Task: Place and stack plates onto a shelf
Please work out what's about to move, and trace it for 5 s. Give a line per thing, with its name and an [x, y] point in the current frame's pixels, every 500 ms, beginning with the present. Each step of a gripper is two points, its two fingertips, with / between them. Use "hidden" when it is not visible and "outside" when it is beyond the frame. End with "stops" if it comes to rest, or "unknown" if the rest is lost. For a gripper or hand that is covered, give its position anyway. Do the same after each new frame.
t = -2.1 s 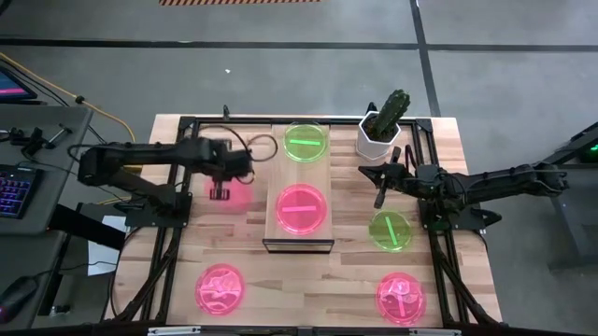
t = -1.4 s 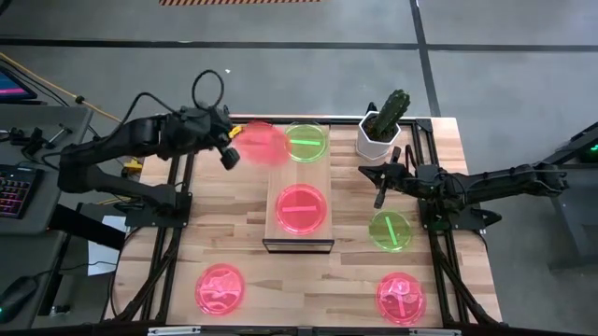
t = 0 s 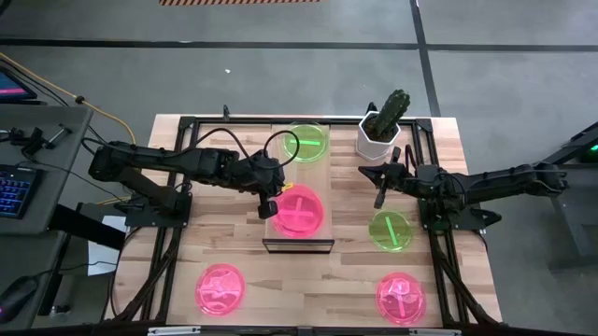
green translucent plate: [391, 231] [391, 231] [391, 231] [391, 231] [391, 231] [391, 231] [391, 232] [386, 233] [377, 234] [369, 235] [367, 235]
robot's left gripper: [284, 187]/[284, 187] [284, 180]/[285, 187] [280, 170]/[282, 179] [272, 172]/[273, 181] [272, 176]/[273, 185] stops
robot's right gripper: [359, 168]/[359, 168] [359, 168]/[359, 168] [359, 169]/[359, 169] [359, 168]/[359, 167] [375, 199]/[381, 193] [390, 208]/[396, 204] [388, 213]/[393, 208] [392, 211]/[392, 211] [383, 212]/[383, 212] [386, 201]/[386, 201] [371, 208]/[374, 204]

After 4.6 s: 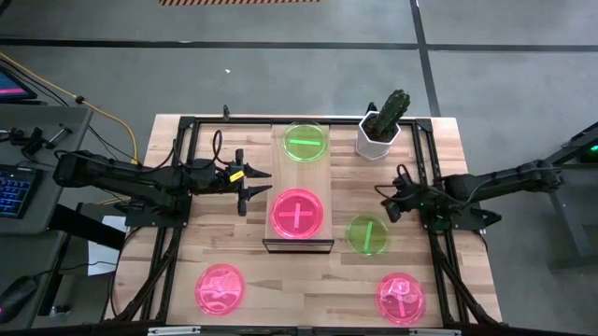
green translucent plate: [367, 235] [367, 235] [367, 235] [367, 235] [362, 237] [353, 239] stops
robot's right gripper: [381, 203]/[382, 203] [371, 207]/[375, 203] [370, 209]/[375, 204] [365, 215]/[370, 210] [368, 214]/[368, 214] [364, 219]/[364, 219] [367, 213]/[367, 213] [365, 218]/[369, 215] [360, 220]/[365, 216] [352, 226]/[357, 222] [363, 228]/[363, 228]

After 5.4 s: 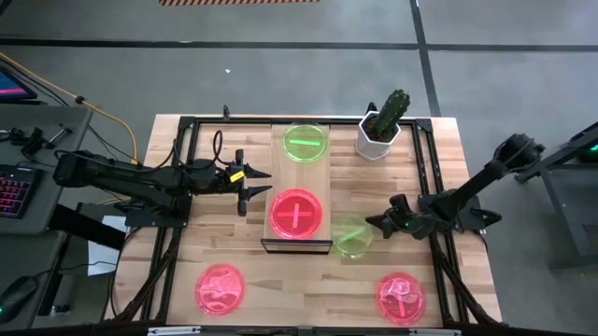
green translucent plate: [351, 236] [349, 216] [354, 185] [364, 154] [342, 145] [320, 136] [309, 134] [305, 136] stops
robot's right gripper: [366, 220]/[366, 220] [368, 202]/[368, 202] [375, 178]/[375, 178] [387, 154]/[387, 154] [364, 126]/[364, 126] [335, 114]/[335, 114] [326, 116]/[326, 116] [323, 119]/[323, 119] [320, 122]/[322, 121] [320, 120]/[327, 116] [330, 123]/[336, 120]

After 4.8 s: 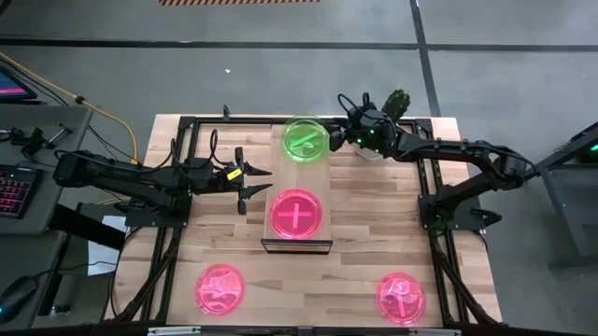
robot's left gripper: [272, 175]/[273, 184] [272, 173]/[273, 182] [272, 173]/[273, 182] [272, 174]/[273, 183] [272, 174]/[273, 183] [272, 176]/[273, 185] [272, 175]/[273, 184] [272, 177]/[273, 186] [240, 235]/[238, 242] [237, 264]/[235, 272] [236, 262]/[233, 270]
robot's right gripper: [325, 125]/[333, 120] [323, 108]/[324, 107] [305, 108]/[305, 108] [304, 114]/[304, 114] [302, 121]/[302, 121] [326, 137]/[326, 137] [343, 158]/[343, 158] [344, 162]/[344, 162] stops

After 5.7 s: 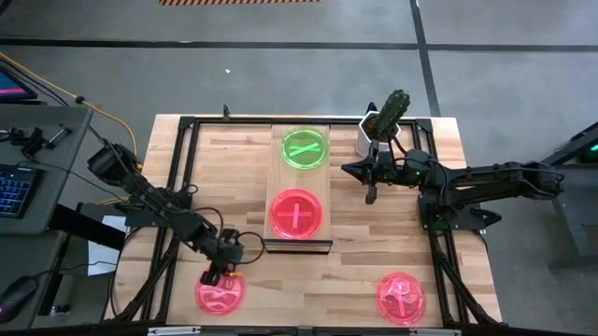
pink translucent plate: [220, 289] [220, 289] [224, 289] [222, 286] [254, 242] [287, 204] [294, 203] [295, 208] [294, 212] stops
robot's left gripper: [233, 264]/[230, 272] [233, 265]/[230, 272] [233, 267]/[233, 267] [229, 261]/[229, 261] [244, 223]/[244, 223] [276, 172]/[276, 172] [281, 181]/[281, 181] [283, 187]/[283, 187] [283, 189]/[284, 190] [283, 182]/[285, 189] [278, 165]/[280, 175]

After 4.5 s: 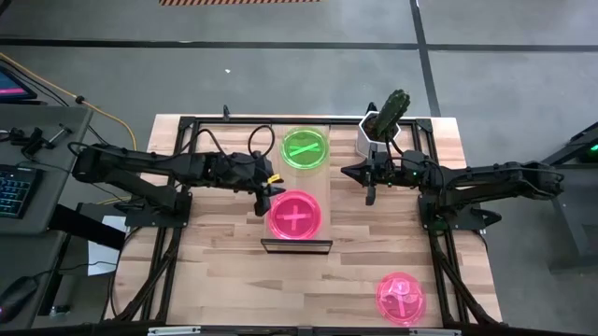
pink translucent plate: [400, 299] [400, 299] [400, 299] [400, 299] [400, 299] [400, 299] [400, 299] [400, 299] [395, 296] [376, 278] [376, 252]
robot's left gripper: [283, 182]/[285, 189] [278, 165]/[280, 175] [265, 172]/[266, 182] stops
robot's right gripper: [341, 170]/[341, 170] [341, 171]/[341, 170] [342, 168]/[342, 168] [342, 166]/[342, 166] [340, 168]/[340, 167] [366, 226]/[369, 219] [388, 274]/[392, 270] [399, 287]/[399, 287] [403, 295]/[403, 295] [375, 271]/[375, 271] [375, 251]/[375, 251]

